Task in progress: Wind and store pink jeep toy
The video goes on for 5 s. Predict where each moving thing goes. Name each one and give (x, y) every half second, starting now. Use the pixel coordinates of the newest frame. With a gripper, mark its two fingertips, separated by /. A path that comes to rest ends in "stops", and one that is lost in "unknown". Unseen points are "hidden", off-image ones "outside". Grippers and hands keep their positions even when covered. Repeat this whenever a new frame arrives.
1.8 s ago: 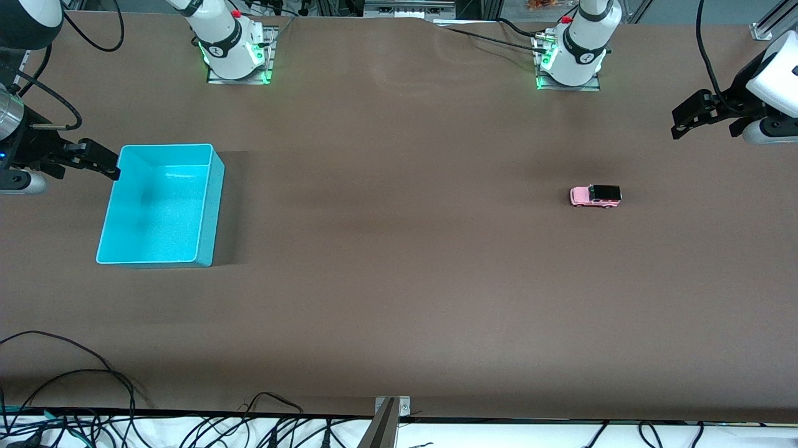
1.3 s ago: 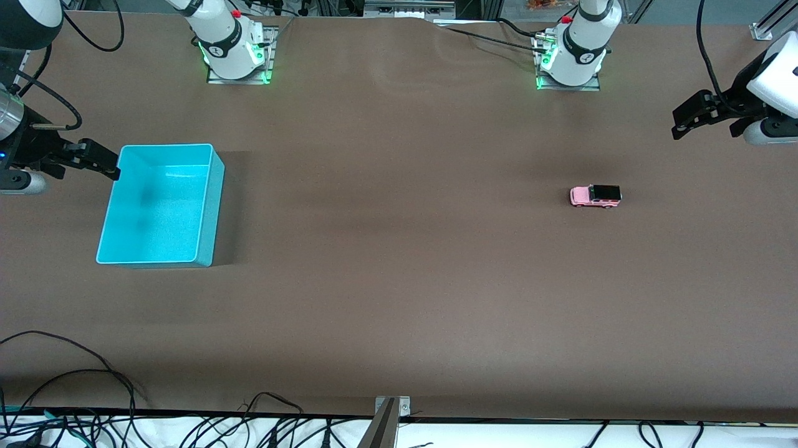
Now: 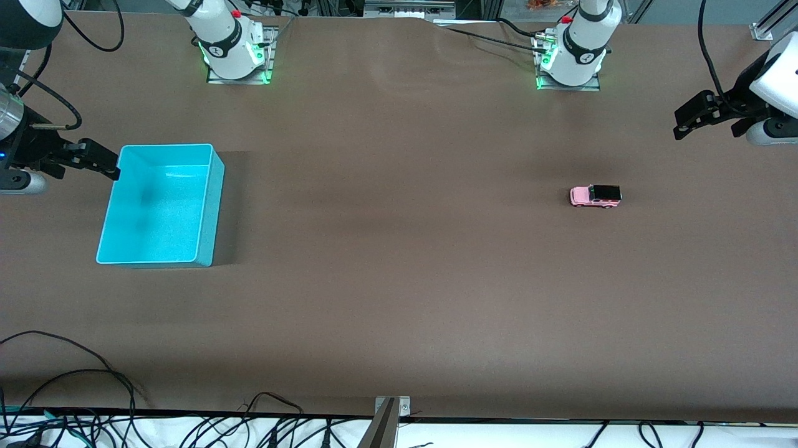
robot's left gripper: (678, 133)/(731, 131) (672, 132)/(724, 130) (685, 128)/(733, 122) (663, 149)/(705, 144) (658, 150)/(700, 144) (642, 160)/(680, 154) (629, 171)/(665, 165) (614, 177)/(648, 173) (603, 180)/(636, 181) (600, 175)/(631, 186) (603, 170)/(628, 192)

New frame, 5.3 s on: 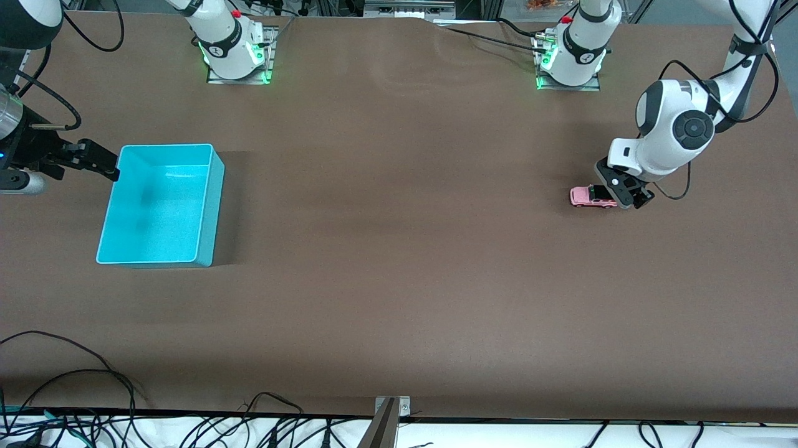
pink toy jeep: (596, 195) (596, 195) (596, 195) (597, 199) (591, 203) (578, 203) (580, 204) (592, 207) (617, 207) (642, 208) (663, 209)
robot's left gripper: (607, 174)/(626, 201) (606, 181)/(619, 210) (603, 185)/(614, 213) (602, 190)/(610, 210) (598, 193)/(603, 209) (579, 194)/(582, 209) (582, 194)/(585, 210) (599, 198)/(602, 213) (624, 202)/(628, 217) (657, 202)/(661, 218) (675, 200)/(678, 216)

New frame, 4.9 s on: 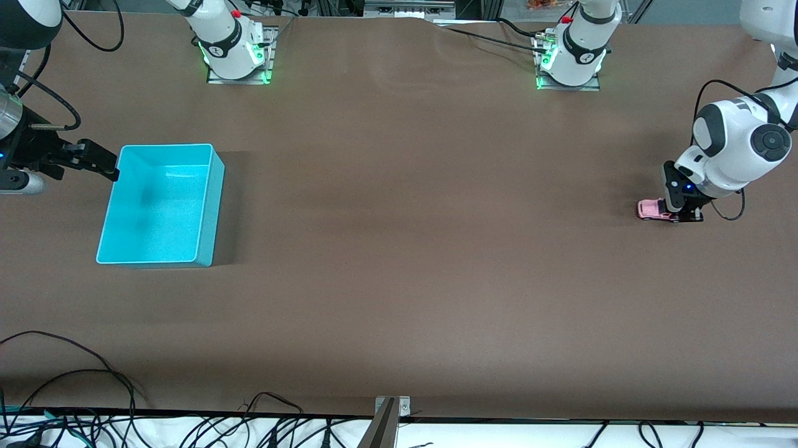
pink toy jeep: (662, 209) (667, 208) (671, 208) (675, 208) (671, 205) (642, 210) (565, 222) (455, 238) (364, 251) (280, 263) (213, 273)
robot's left gripper: (671, 201)/(675, 216) (679, 200)/(683, 215) (680, 200)/(684, 215) (682, 199)/(687, 214) (678, 185)/(686, 213) (680, 186)/(687, 216) (681, 196)/(688, 227) stops

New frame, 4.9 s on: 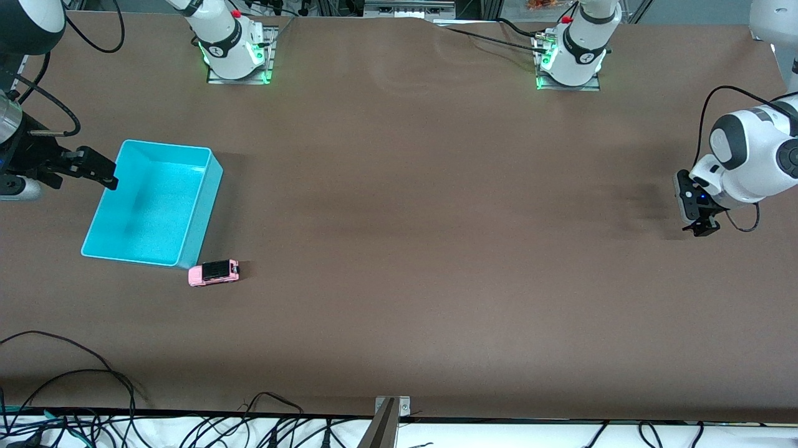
pink toy jeep: (213, 273) (213, 273) (213, 273) (213, 273) (213, 273) (213, 273) (215, 274) (216, 276) (180, 259) (166, 215) (156, 177)
robot's left gripper: (680, 197)/(687, 228) (694, 208)/(702, 241) (688, 197)/(695, 229) (690, 188)/(702, 220) (697, 152)/(739, 183) (713, 111)/(767, 135) (691, 107)/(749, 117) (672, 113)/(728, 121) (687, 126)/(741, 131) stops
robot's right gripper: (62, 184)/(112, 185) (77, 192)/(126, 192) (102, 235)/(148, 217) (160, 272)/(185, 239) (204, 290)/(216, 257) (210, 290)/(215, 257) (215, 281)/(216, 260) (222, 288)/(223, 269) (160, 261)/(163, 240) (131, 204)/(136, 184) (154, 181)/(157, 164)

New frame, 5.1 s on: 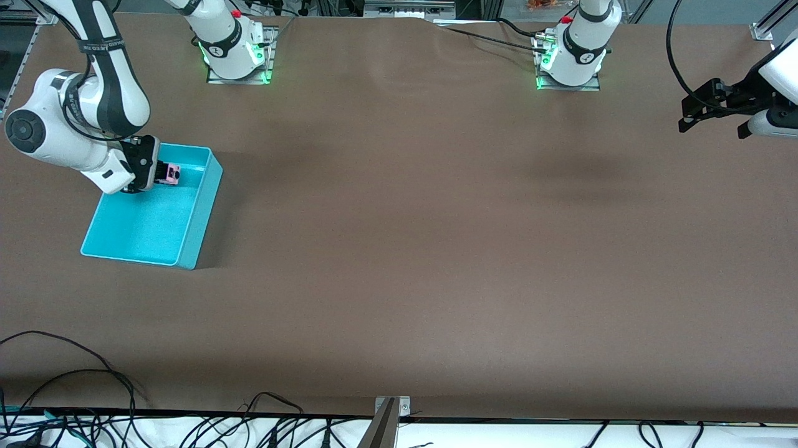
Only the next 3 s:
robot's right gripper: (155, 180)/(158, 163) (164, 179)/(167, 163) (157, 201)/(164, 170) (105, 223)/(134, 189) (65, 201)/(113, 183) (23, 176)/(77, 170) (27, 169)/(79, 168)

